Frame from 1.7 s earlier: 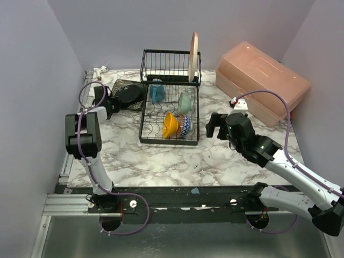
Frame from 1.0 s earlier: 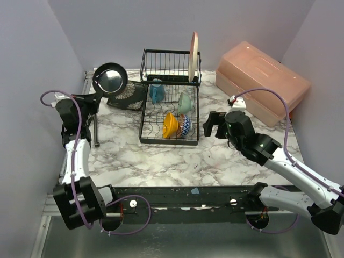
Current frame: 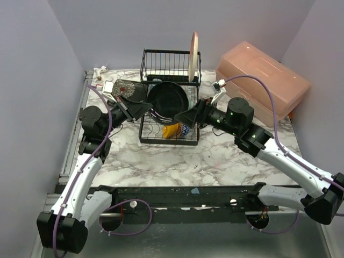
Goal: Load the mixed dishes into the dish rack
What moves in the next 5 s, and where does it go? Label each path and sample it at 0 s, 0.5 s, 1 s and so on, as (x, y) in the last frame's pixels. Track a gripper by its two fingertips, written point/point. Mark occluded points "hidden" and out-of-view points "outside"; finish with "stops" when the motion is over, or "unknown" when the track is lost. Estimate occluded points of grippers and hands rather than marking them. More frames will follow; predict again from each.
round black plate: (168, 103) (168, 108) (167, 87) (168, 72) (170, 65) (172, 59) (176, 60) (181, 62) (182, 63) stops
robot's left gripper: (151, 103)/(151, 103) (152, 108)/(152, 108) (126, 101)/(140, 103) (110, 115)/(127, 116) stops
robot's right gripper: (175, 116)/(184, 114) (174, 116)/(174, 116) (173, 96)/(174, 96) (173, 68)/(175, 68) (183, 61)/(184, 61) (176, 63)/(177, 63) (181, 63)/(182, 63) (185, 63)/(186, 63) (183, 66)/(185, 67) (183, 66)/(187, 67) (173, 65)/(186, 66)

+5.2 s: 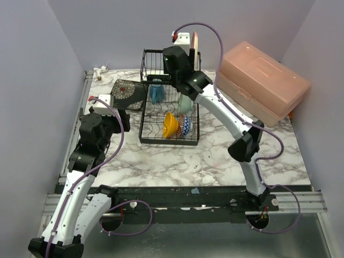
square floral plate: (127, 95) (127, 95) (127, 95) (127, 95) (127, 95) (127, 95) (127, 95) (128, 94) (128, 93) (123, 98) (119, 111)
robot's left gripper: (112, 113)/(128, 114) (113, 113)/(130, 114) (122, 122)/(134, 116) (124, 125)/(127, 113) (125, 122)/(125, 111) (128, 111)/(128, 100) (131, 107)/(131, 97) (134, 106)/(134, 98) (134, 105)/(134, 102) (128, 109)/(128, 109) (119, 120)/(119, 120)
robot's right gripper: (170, 63)/(186, 63) (171, 90)/(186, 85) (193, 114)/(208, 108) (200, 118)/(216, 113) (202, 118)/(217, 113) (202, 117)/(217, 112) (203, 116)/(218, 112) (203, 116)/(218, 112) (204, 115)/(220, 111) (206, 114)/(222, 110) (193, 123)/(208, 118)

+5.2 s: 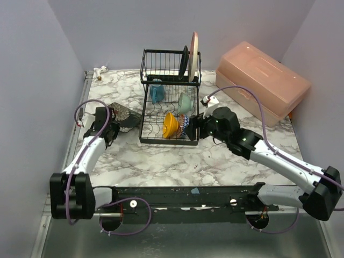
square floral plate: (119, 117) (114, 136) (114, 142) (117, 149) (118, 152) (119, 155) (120, 157) (128, 154) (136, 151) (143, 147) (147, 141)
robot's left gripper: (117, 128)/(117, 128) (111, 147)/(111, 147) (111, 155)/(111, 155) (114, 162)/(114, 162) (116, 164)/(116, 164) (115, 168)/(115, 168) (117, 173)/(117, 173) (119, 175)/(119, 175) (124, 168)/(124, 168) (130, 163)/(130, 163) (136, 150)/(136, 150)
robot's right gripper: (183, 129)/(197, 123) (151, 141)/(162, 138) (136, 152)/(147, 159) (135, 160)/(145, 170) (132, 162)/(141, 172) (129, 160)/(135, 169) (132, 163)/(137, 171) (135, 161)/(140, 170) (138, 159)/(146, 164) (155, 147)/(163, 150) (159, 140)/(163, 141)

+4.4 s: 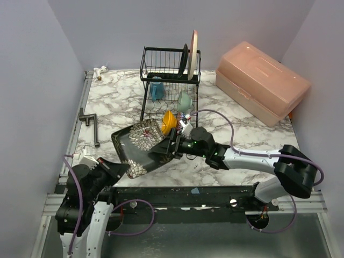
square floral plate: (142, 148) (146, 143) (150, 137) (153, 132) (155, 130) (156, 128) (155, 124) (155, 120) (155, 118) (154, 114) (158, 100)
robot's left gripper: (129, 164)/(129, 164) (136, 153)/(136, 153) (137, 141)/(137, 141) (138, 137)/(145, 133) (133, 136)/(140, 132) (142, 134)/(146, 132) (144, 131)/(145, 131) (143, 126)/(143, 126) (144, 123)/(144, 123) (144, 118)/(144, 118) (122, 108)/(134, 108)
robot's right gripper: (152, 149)/(160, 153) (158, 141)/(162, 142) (164, 135)/(164, 135) (164, 137)/(165, 137) (166, 135)/(167, 135) (166, 133)/(167, 133) (166, 130)/(166, 130) (163, 127)/(166, 126) (164, 125)/(166, 125) (166, 123)/(167, 123) (167, 113)/(168, 114)

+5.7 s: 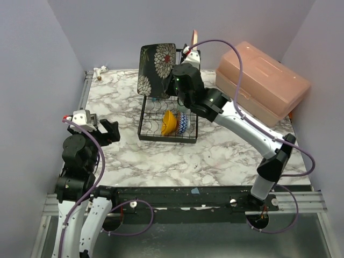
square floral plate: (156, 71) (156, 63) (163, 69) (176, 31) (167, 46) (166, 49) (169, 49) (173, 49) (175, 51) (176, 52) (175, 55)
black wire dish rack: (169, 95) (169, 95) (169, 95) (169, 95) (169, 95) (169, 95) (172, 96) (175, 98) stops
robot's left gripper: (97, 124)/(116, 121) (111, 118)/(128, 117) (134, 101)/(142, 99) (124, 105)/(136, 103) (128, 111)/(143, 109) (134, 122)/(146, 116) (140, 130)/(152, 122) (150, 138)/(161, 131) (141, 120)/(154, 115) (129, 111)/(145, 110) (128, 114)/(144, 114)
robot's right gripper: (165, 80)/(167, 80) (165, 71)/(167, 71) (175, 75)/(177, 75) (181, 48)/(183, 48) (169, 58)/(171, 58) (168, 58)/(170, 58) (171, 56)/(173, 56) (177, 57)/(179, 57) (179, 59)/(181, 59) (181, 59)/(183, 59) (178, 63)/(180, 63)

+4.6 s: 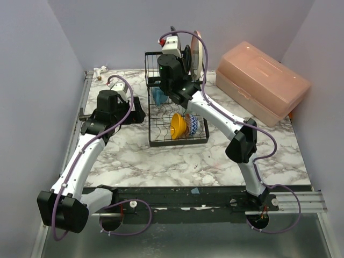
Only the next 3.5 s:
robot's left gripper: (128, 114)/(145, 114) (128, 114)/(144, 114) (128, 114)/(144, 114) (128, 114)/(144, 114) (128, 114)/(144, 115) (117, 106)/(136, 110) (88, 113)/(111, 120) (74, 115)/(100, 122)
robot's right gripper: (181, 59)/(182, 59) (178, 64)/(180, 64) (174, 61)/(181, 61) (174, 54)/(187, 54) (186, 69)/(206, 67) (223, 87)/(247, 85) (245, 87)/(271, 88) (262, 84)/(286, 87)

